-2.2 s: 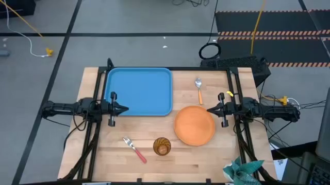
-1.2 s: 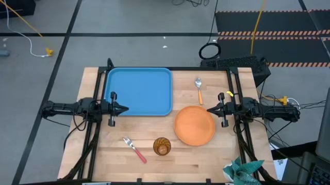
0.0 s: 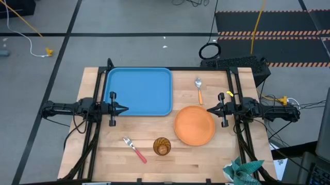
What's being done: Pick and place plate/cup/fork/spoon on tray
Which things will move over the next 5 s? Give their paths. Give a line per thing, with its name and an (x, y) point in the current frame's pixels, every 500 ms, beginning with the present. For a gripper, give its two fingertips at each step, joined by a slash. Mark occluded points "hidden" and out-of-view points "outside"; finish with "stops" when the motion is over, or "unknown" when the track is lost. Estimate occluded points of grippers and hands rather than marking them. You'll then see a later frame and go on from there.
robot's left gripper: (129, 109)/(129, 110) (129, 109)/(129, 110) (125, 105)/(125, 106) (118, 96)/(118, 97) (122, 84)/(122, 85) (144, 94)/(144, 95) (152, 123)/(151, 124) (157, 151)/(155, 154) (161, 152)/(157, 159) (159, 152)/(155, 159) (157, 151)/(156, 152)

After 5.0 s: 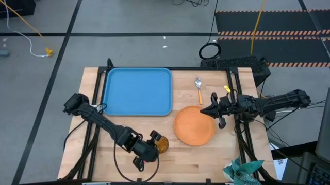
amber ribbed cup: (160, 144) (160, 138) (147, 105) hidden hidden hidden hidden hidden hidden hidden hidden
robot's left gripper: (157, 151)/(156, 152) (158, 145)/(158, 146) (144, 112)/(144, 113) (124, 78)/(124, 78) (114, 67)/(114, 67) (117, 72)/(117, 73) (115, 72)/(115, 73) (115, 71)/(116, 71) (115, 69)/(117, 70) stops
robot's right gripper: (201, 111)/(201, 111) (202, 111)/(202, 111) (203, 104)/(203, 104) (203, 100)/(203, 100) (203, 102)/(203, 102) (202, 102)/(202, 102) (202, 103)/(202, 103) (202, 103)/(202, 103) (202, 103)/(202, 103) (202, 103)/(202, 103) (200, 105)/(200, 105)

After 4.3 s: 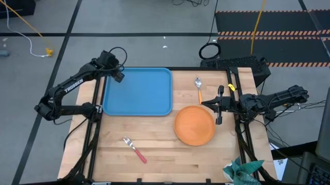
orange plate: (194, 125) (194, 125) (194, 125) (194, 125) (194, 125) (194, 125) (194, 125) (194, 125) (191, 119) (184, 107) (175, 97)
robot's left gripper: (114, 68)/(116, 70) (116, 68)/(118, 70) (115, 66)/(117, 68) (125, 80)/(126, 82) (133, 95)/(134, 99) (139, 105)/(139, 108) (145, 106)/(145, 109) (147, 105)/(147, 109) stops
robot's right gripper: (202, 103)/(202, 103) (202, 103)/(202, 103) (197, 106)/(197, 106) (190, 119)/(190, 116) (191, 139)/(191, 133) (195, 144)/(195, 138) (196, 147)/(196, 142) (196, 146)/(196, 141) (196, 142)/(196, 142) (190, 131)/(190, 131) (176, 114)/(176, 114)

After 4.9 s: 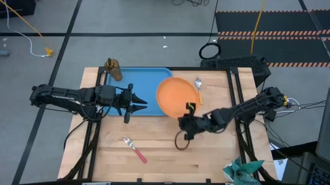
orange plate: (178, 98) (164, 94) (150, 90) (137, 87) (137, 88) (136, 89) stops
robot's left gripper: (147, 103)/(147, 107) (141, 98)/(141, 102) (140, 95)/(140, 99) (140, 90)/(140, 94) stops
robot's right gripper: (178, 117)/(178, 117) (165, 105)/(165, 105) (149, 102)/(149, 102) (142, 103)/(142, 103) (142, 105)/(142, 105) (142, 105)/(142, 105) (140, 106)/(140, 103) (147, 99)/(146, 95) (156, 90)/(156, 90) (154, 92)/(154, 92) (152, 92)/(152, 92)

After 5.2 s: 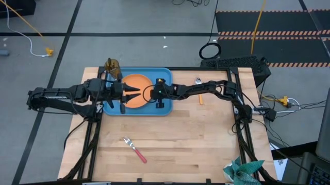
fork with pink handle: (135, 150) (135, 150) (135, 150) (135, 150) (135, 150) (135, 150) (135, 150) (137, 147) (140, 144) (143, 139) (148, 136)
robot's left gripper: (140, 90)/(141, 93) (140, 89)/(141, 93) (140, 91)/(141, 95) (141, 113)/(140, 117) (139, 141)/(137, 144) (133, 151)/(131, 155) (135, 146)/(132, 151) (136, 145)/(136, 146) (138, 142)/(138, 142) (141, 137)/(141, 137) (146, 132)/(146, 132)
robot's right gripper: (152, 92)/(152, 92) (151, 93)/(151, 93) (151, 91)/(151, 91) (163, 97)/(163, 97) (168, 107)/(168, 107) (168, 120)/(168, 120) (168, 132)/(168, 132) (168, 131)/(168, 131) (164, 123)/(164, 123) (160, 119)/(160, 119) (157, 133)/(157, 131)

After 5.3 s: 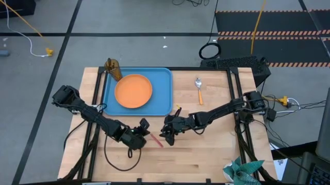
fork with pink handle: (152, 135) (153, 134) (155, 128) (156, 123) (162, 114) (168, 103) (168, 99) (168, 100) (168, 102) (165, 103) (162, 104)
robot's left gripper: (149, 132)/(149, 133) (151, 131)/(151, 131) (152, 129)/(152, 129) (156, 125)/(155, 127) (162, 116)/(162, 121) (165, 108)/(167, 113) (164, 105)/(167, 110) (163, 101)/(168, 107) (169, 99)/(172, 106) (172, 105)/(173, 106) (169, 103)/(169, 105)
robot's right gripper: (159, 135)/(160, 131) (154, 138)/(157, 132) (154, 136)/(155, 134) (157, 130)/(157, 129) (162, 118)/(162, 116) (167, 103)/(168, 102) (168, 104)/(168, 103) (167, 102)/(168, 101) (167, 103)/(168, 101) (166, 107)/(167, 105) (176, 111)/(177, 106)

